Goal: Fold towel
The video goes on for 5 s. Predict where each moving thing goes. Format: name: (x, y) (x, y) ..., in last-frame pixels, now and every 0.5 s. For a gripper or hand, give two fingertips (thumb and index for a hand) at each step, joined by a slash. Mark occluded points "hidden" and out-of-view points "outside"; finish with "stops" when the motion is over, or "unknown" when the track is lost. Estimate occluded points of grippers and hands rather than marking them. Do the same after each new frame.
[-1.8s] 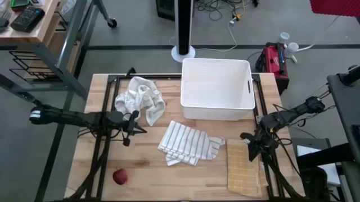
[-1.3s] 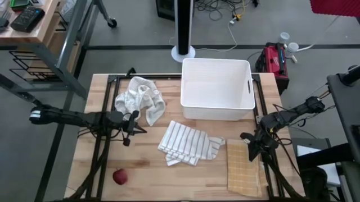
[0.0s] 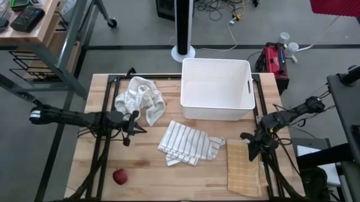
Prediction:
robot's left gripper: (147, 132)/(147, 132) (147, 132)/(147, 132) (147, 119)/(147, 119) (141, 117)/(141, 117) (162, 125)/(162, 125) (176, 136)/(176, 136) (182, 136)/(182, 136) (178, 142)/(178, 142) (170, 146)/(170, 146) (167, 148)/(167, 152) (167, 144)/(167, 148)
robot's right gripper: (250, 161)/(250, 161) (250, 161)/(250, 161) (255, 155)/(255, 155) (261, 150)/(261, 150) (246, 146)/(246, 146) (240, 148)/(240, 148) (234, 151)/(234, 151) (229, 154)/(229, 154) (219, 159)/(219, 159) (213, 162)/(213, 162) (214, 162)/(214, 162)

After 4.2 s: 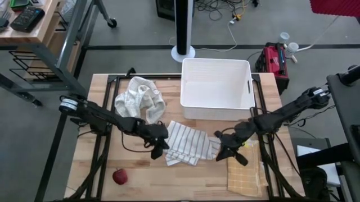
white striped towel: (189, 144) (189, 144) (188, 144) (188, 144) (187, 146) (185, 148) stops
hand on the left: outside outside outside outside outside (22, 73)/(23, 77) (78, 62)/(79, 66) (119, 41)/(120, 44) (166, 10)/(167, 13) outside outside
robot's right gripper: (215, 161)/(215, 161) (213, 162)/(213, 162) (214, 162)/(214, 162) (214, 161)/(214, 161) (211, 158)/(211, 158) (200, 156)/(199, 151) (194, 159)/(192, 154) (193, 156)/(191, 150) (193, 157)/(192, 151) (193, 149)/(192, 145) (194, 149)/(194, 149)

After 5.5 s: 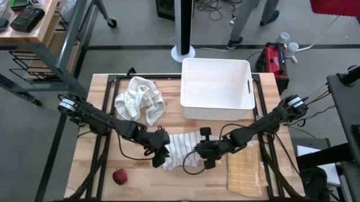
white striped towel: (186, 149) (186, 150) (186, 149) (186, 149) (186, 149) (182, 151) (179, 153) (177, 156) (175, 161) (177, 161) (184, 154)
robot's left gripper: (170, 153)/(170, 156) (180, 149)/(180, 156) (178, 149)/(180, 155) (178, 149)/(179, 152) (177, 145)/(177, 145) (178, 137)/(178, 137) (176, 136)/(176, 136) (173, 154)/(173, 154) (178, 161)/(178, 161) (163, 183)/(163, 183) (161, 145)/(161, 145)
robot's right gripper: (194, 148)/(194, 148) (191, 143)/(191, 143) (191, 143)/(191, 143) (189, 145)/(189, 145) (193, 145)/(193, 143) (205, 148)/(204, 141) (205, 152)/(204, 145) (191, 154)/(190, 145) (180, 159)/(179, 151) (186, 143)/(186, 143) (212, 125)/(212, 125)

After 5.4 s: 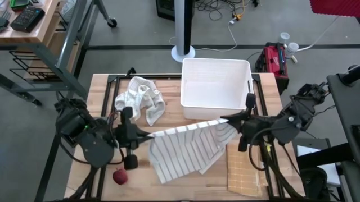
white striped towel: (190, 149) (188, 141) (187, 125) (187, 123) (191, 142) (194, 162) (195, 172) stops
robot's left gripper: (153, 135)/(153, 135) (149, 118)/(149, 118) (145, 96)/(145, 96) (140, 100)/(140, 100) (152, 147)/(152, 147) (163, 189)/(163, 189) outside outside outside outside (157, 180)/(157, 180)
robot's right gripper: (221, 117)/(221, 117) (222, 109)/(222, 109) (232, 86)/(232, 86) (237, 103)/(237, 103) (241, 148)/(241, 148) (257, 196)/(257, 196) outside outside outside (232, 190)/(232, 190) (220, 165)/(220, 165)

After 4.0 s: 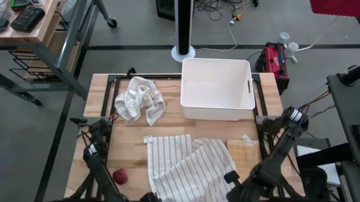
white striped towel: (192, 172) (193, 171) (195, 170) (193, 167) (192, 163) (190, 159) (190, 158) (189, 157) (189, 157) (188, 157) (183, 157)
robot's left gripper: outside outside (157, 180)/(157, 180) (162, 159)/(162, 159) (152, 140)/(152, 140) (150, 134)/(152, 137) (152, 155)/(154, 158) (151, 187)/(154, 190) (154, 185)/(158, 189) (156, 182)/(156, 182) (147, 180)/(147, 180)
robot's right gripper: outside (232, 190)/(232, 190) (220, 165)/(220, 165) (215, 145)/(215, 145) (209, 136)/(209, 136) (209, 129)/(208, 127) (218, 131)/(216, 125) (228, 145)/(226, 139) (229, 155)/(226, 149) (235, 160)/(234, 156) (232, 174)/(230, 168)

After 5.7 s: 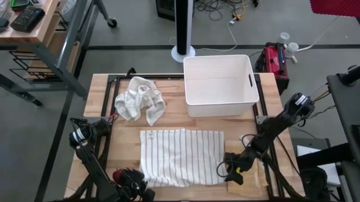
white striped towel: (183, 158) (182, 158) (184, 155) (190, 158) (195, 162) (192, 154) (191, 146) (189, 156) (187, 174) (187, 177) (187, 178)
robot's left gripper: (148, 183)/(148, 183) (148, 182)/(148, 182) (147, 172)/(147, 172) (151, 171)/(151, 171) (151, 166)/(151, 166) (141, 152)/(141, 152) (132, 136)/(132, 136) (147, 172)/(147, 172) outside outside outside
robot's right gripper: (225, 182)/(225, 176) (222, 179)/(222, 179) (229, 164)/(229, 164) (234, 150)/(234, 150) (242, 142)/(242, 142) (252, 141)/(252, 141) (251, 126)/(251, 126) (237, 162)/(237, 162) (237, 179)/(237, 178) (248, 190)/(246, 185) (237, 170)/(236, 163)

